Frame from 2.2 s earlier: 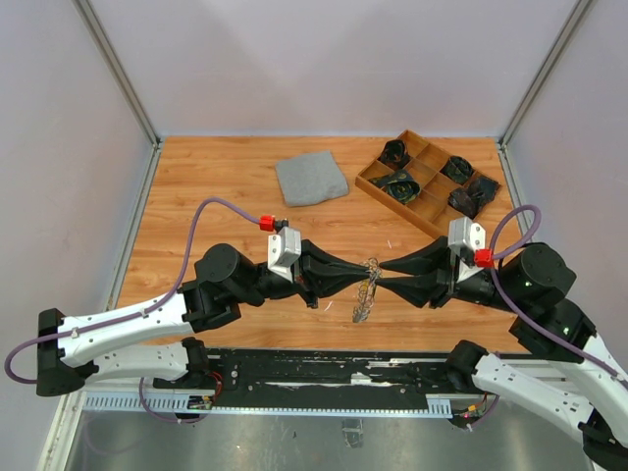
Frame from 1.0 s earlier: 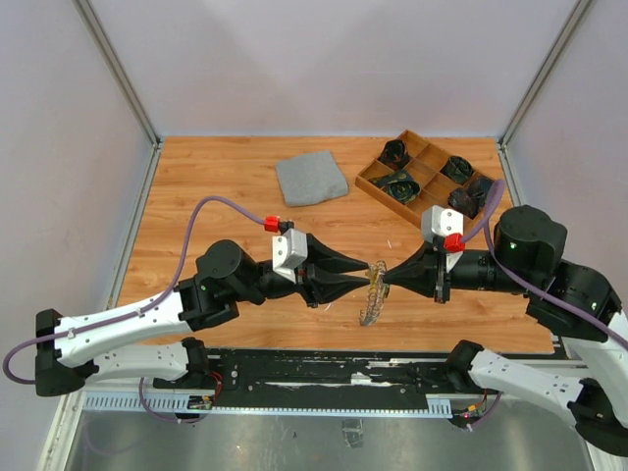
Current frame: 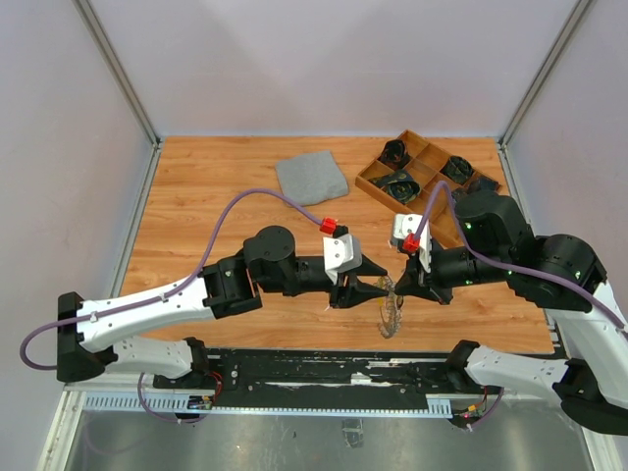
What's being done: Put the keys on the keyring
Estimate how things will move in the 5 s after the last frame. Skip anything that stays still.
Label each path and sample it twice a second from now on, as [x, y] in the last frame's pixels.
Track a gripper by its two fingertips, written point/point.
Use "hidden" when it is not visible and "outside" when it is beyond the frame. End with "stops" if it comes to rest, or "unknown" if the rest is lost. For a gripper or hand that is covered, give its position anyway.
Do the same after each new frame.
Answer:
large metal keyring with yellow grip: [390, 307] [391, 312] [391, 304] [375, 297] [369, 294] [372, 297] [377, 298] [386, 301] [391, 305] stops
robot's left gripper: [387, 275]/[389, 293] [392, 285]/[392, 293] [392, 287]/[392, 287] [378, 283]/[378, 283] [373, 275]/[373, 275] [373, 280]/[373, 280] [373, 279]/[374, 285] [376, 263]/[380, 281] [386, 276]/[390, 293] [390, 282]/[392, 295] [392, 289]/[392, 294]
robot's right gripper: [395, 291]/[396, 290] [395, 291]/[395, 290] [395, 293]/[396, 284] [398, 278]/[402, 266] [382, 286]/[384, 272] [377, 284]/[378, 277] [377, 282]/[377, 282] [391, 289]/[391, 288] stops

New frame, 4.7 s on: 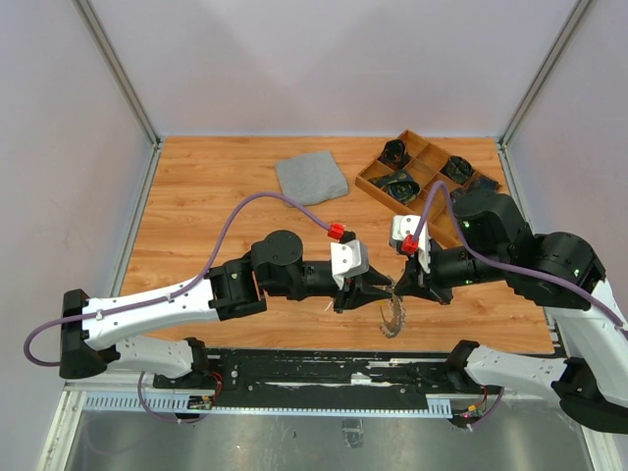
large metal keyring with yellow grip: [392, 309] [391, 308] [387, 307] [376, 307] [364, 306] [373, 304] [379, 302] [381, 302] [384, 305] [377, 300] [366, 286]
robot's left gripper: [391, 285]/[392, 295] [392, 292]/[392, 292] [384, 289]/[384, 289] [374, 289]/[374, 289] [374, 284]/[374, 284] [373, 281]/[373, 281] [373, 282]/[373, 282] [375, 285]/[375, 285] [379, 289]/[379, 289] [379, 284]/[379, 284] [362, 269]/[362, 269]
robot's right gripper: [395, 291]/[395, 291] [394, 291]/[394, 291] [393, 284]/[397, 271] [393, 281]/[400, 267] [377, 301]/[383, 278] [376, 292]/[379, 282] [382, 283]/[383, 282] [387, 282]/[388, 281] [386, 288]/[387, 287] [391, 291]/[394, 279] [408, 275]/[428, 247]

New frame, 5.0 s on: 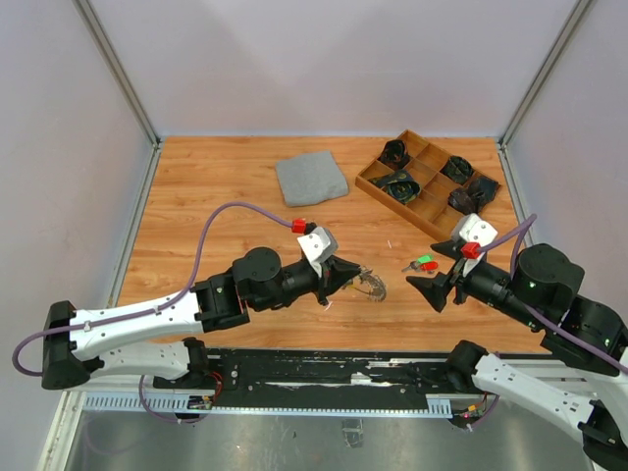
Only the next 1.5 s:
large metal keyring with yellow grip: [365, 285] [330, 293] [311, 297] [310, 296]
robot's left gripper: [360, 268]/[360, 268] [320, 277]/[320, 277] [287, 256]/[306, 258] [245, 222]/[278, 222]
robot's right gripper: [407, 275]/[429, 246] [394, 274]/[425, 244] [394, 279]/[427, 256] [410, 273]/[446, 253]

